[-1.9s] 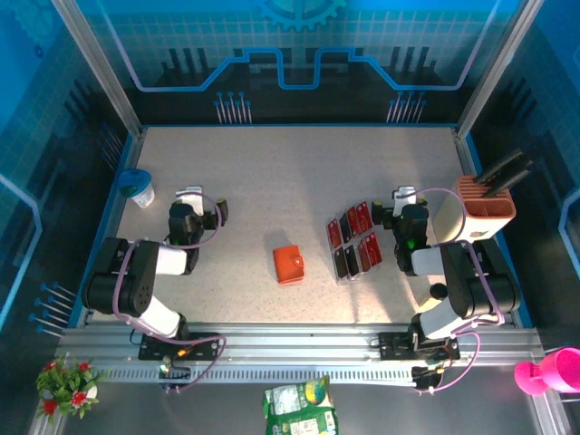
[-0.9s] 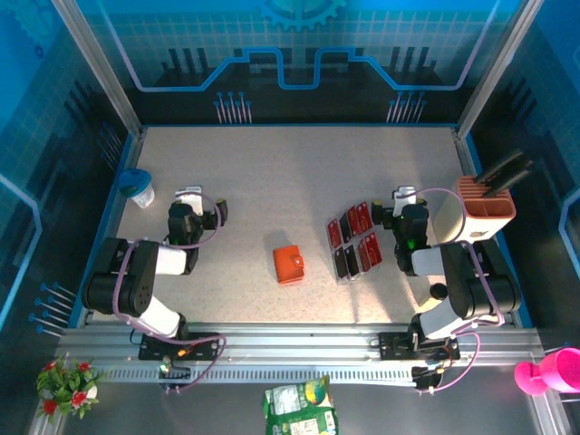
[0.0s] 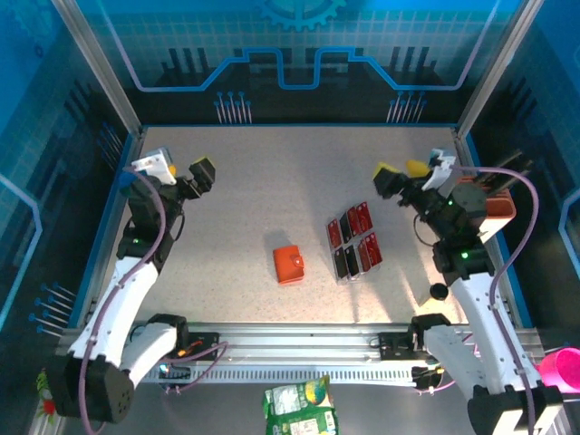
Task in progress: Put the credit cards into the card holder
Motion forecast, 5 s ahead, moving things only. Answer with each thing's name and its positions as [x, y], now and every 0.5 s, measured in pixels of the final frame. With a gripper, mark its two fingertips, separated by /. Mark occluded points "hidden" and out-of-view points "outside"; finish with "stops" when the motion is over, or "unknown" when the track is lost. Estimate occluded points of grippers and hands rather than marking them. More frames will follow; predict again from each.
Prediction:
orange card holder wallet: [288, 265] [288, 265] [288, 265] [288, 265] [288, 265] [288, 265] [288, 265] [288, 265] [285, 264] [285, 246] [280, 234]
clear stand with red and black cards: [353, 243] [353, 243] [353, 243] [351, 234] [347, 219] [344, 203] [342, 196] stops
robot's left gripper: [175, 168]/[205, 160] [210, 202]/[239, 199] [213, 205]/[242, 201] [214, 205]/[242, 202] [212, 210]/[241, 207] [209, 214]/[238, 211] [214, 229]/[242, 223] [222, 240]/[249, 234] [226, 240]/[253, 234] [240, 236]/[262, 228] [255, 229]/[272, 219]
robot's right gripper: [380, 164]/[406, 163] [329, 280]/[354, 275] [335, 294]/[365, 291] [329, 273]/[359, 273] [318, 235]/[347, 237] [316, 228]/[343, 227] [301, 264]/[319, 261] [296, 275]/[307, 276] [295, 273]/[298, 274] [296, 255]/[296, 255] [290, 241]/[290, 241]

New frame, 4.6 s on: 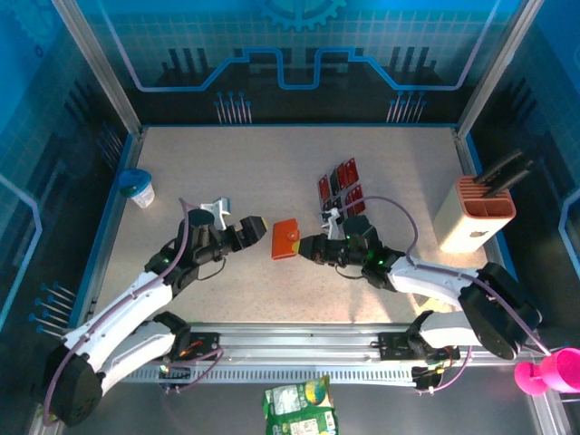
orange card holder wallet: [285, 239] [278, 232] [273, 226] [274, 225] [276, 227] [278, 229] [278, 232] [278, 232] [278, 230] stops
robot's left gripper: [245, 233]/[265, 225] [258, 227]/[273, 217] [265, 221]/[276, 212] [271, 215]/[274, 213] [274, 217]/[275, 216] [278, 220]/[279, 219] [277, 222]/[278, 221] [277, 222]/[278, 221] [278, 220]/[279, 219] stops
robot's right gripper: [294, 248]/[294, 248] [287, 238]/[287, 238] [285, 235]/[285, 235] [287, 237]/[287, 238] [306, 218]/[317, 219] [290, 232]/[307, 228] [282, 234]/[298, 231] [327, 234]/[343, 233] [320, 209]/[349, 205] [287, 228]/[304, 225] [303, 231]/[315, 232]

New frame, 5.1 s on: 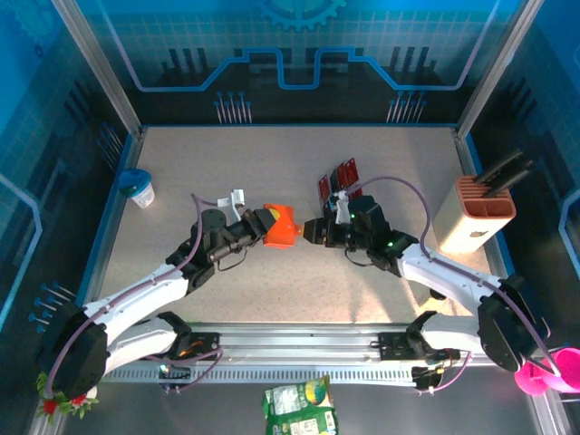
orange card holder wallet: [280, 226] [281, 218] [282, 213] [282, 212] [282, 210] [280, 208] [277, 206] [279, 213] [280, 220] [282, 227] [284, 233]
robot's left gripper: [277, 216]/[278, 215] [279, 208]/[280, 207] [280, 202]/[280, 201] [279, 200]/[279, 199] [279, 199]/[279, 198] [278, 198]/[278, 197] [277, 205]/[278, 198] [272, 213]/[277, 202] [260, 217]/[273, 209] [256, 216]/[276, 211] [251, 227]/[276, 224]
robot's right gripper: [302, 230]/[313, 231] [296, 220]/[303, 223] [297, 215]/[301, 218] [298, 218]/[301, 221] [293, 216]/[294, 220] [289, 216]/[289, 216] [292, 214]/[292, 215] [295, 220]/[295, 220] [295, 224]/[295, 224] [296, 228]/[296, 229] [298, 234]/[298, 234]

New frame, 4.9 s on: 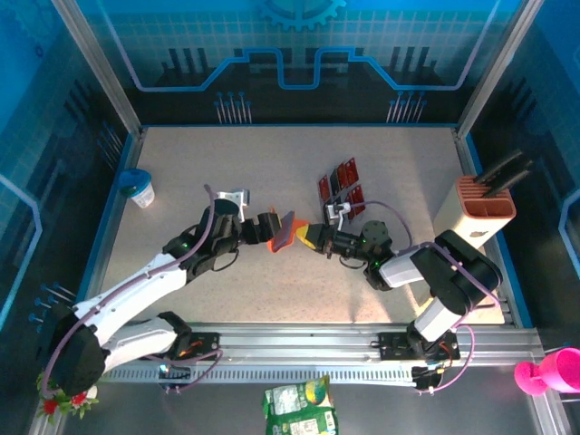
orange card holder wallet: [284, 231] [285, 240] [286, 248] [287, 254] [288, 258] [286, 259] [284, 258] [278, 256] [272, 249] [274, 251] [276, 253]
robot's left gripper: [252, 223]/[276, 220] [246, 239]/[272, 237] [248, 249]/[274, 249] [251, 256]/[277, 259] [251, 257]/[278, 261] [247, 255]/[275, 259] [243, 259]/[271, 262] [238, 261]/[266, 260] [225, 253]/[254, 248] [229, 260]/[257, 255] [236, 267]/[264, 260]
robot's right gripper: [298, 233]/[298, 233] [299, 243]/[299, 243] [301, 249]/[301, 249] [304, 258]/[307, 262] [314, 260]/[318, 266] [314, 252]/[318, 255] [301, 259]/[305, 259] [292, 269]/[294, 268] [292, 268]/[292, 268] [297, 267]/[297, 267] [304, 265]/[304, 265]

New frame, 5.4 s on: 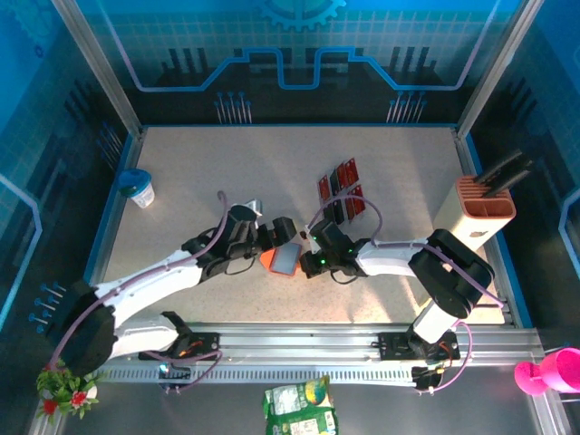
robot's left gripper: [269, 239]/[293, 229] [273, 240]/[293, 224] [259, 249]/[283, 237] [255, 261]/[280, 252] [255, 260]/[280, 254] [255, 260]/[280, 254] [256, 259]/[281, 252] [262, 252]/[287, 246] [258, 258]/[282, 253] [255, 259]/[279, 256] [254, 260]/[278, 259]
robot's right gripper: [303, 265]/[303, 265] [303, 265]/[304, 265] [305, 264]/[305, 264] [306, 262]/[307, 262] [304, 257]/[304, 257] [294, 249]/[294, 249] [294, 254]/[295, 254] [294, 254]/[295, 254] [295, 254]/[295, 254] [289, 254]/[290, 254] [288, 254]/[289, 254]

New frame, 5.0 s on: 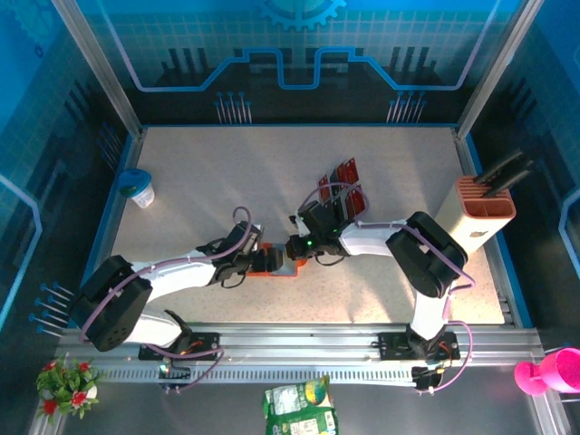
robot's left gripper: [254, 260]/[278, 259] [254, 260]/[272, 261] [255, 260]/[270, 260] [255, 259]/[271, 260] [255, 259]/[276, 260] [255, 259]/[272, 260] [257, 258]/[271, 259] [256, 258]/[273, 259] [244, 250]/[269, 248] [230, 251]/[256, 246] [231, 250]/[257, 246]
robot's right gripper: [288, 254]/[289, 254] [286, 254]/[286, 254] [283, 253]/[292, 252] [282, 252]/[290, 252] [287, 256]/[289, 256] [282, 254]/[286, 255] [281, 253]/[291, 253] [280, 252]/[288, 253] [272, 249]/[281, 250] [259, 247]/[268, 249] [255, 248]/[264, 251]

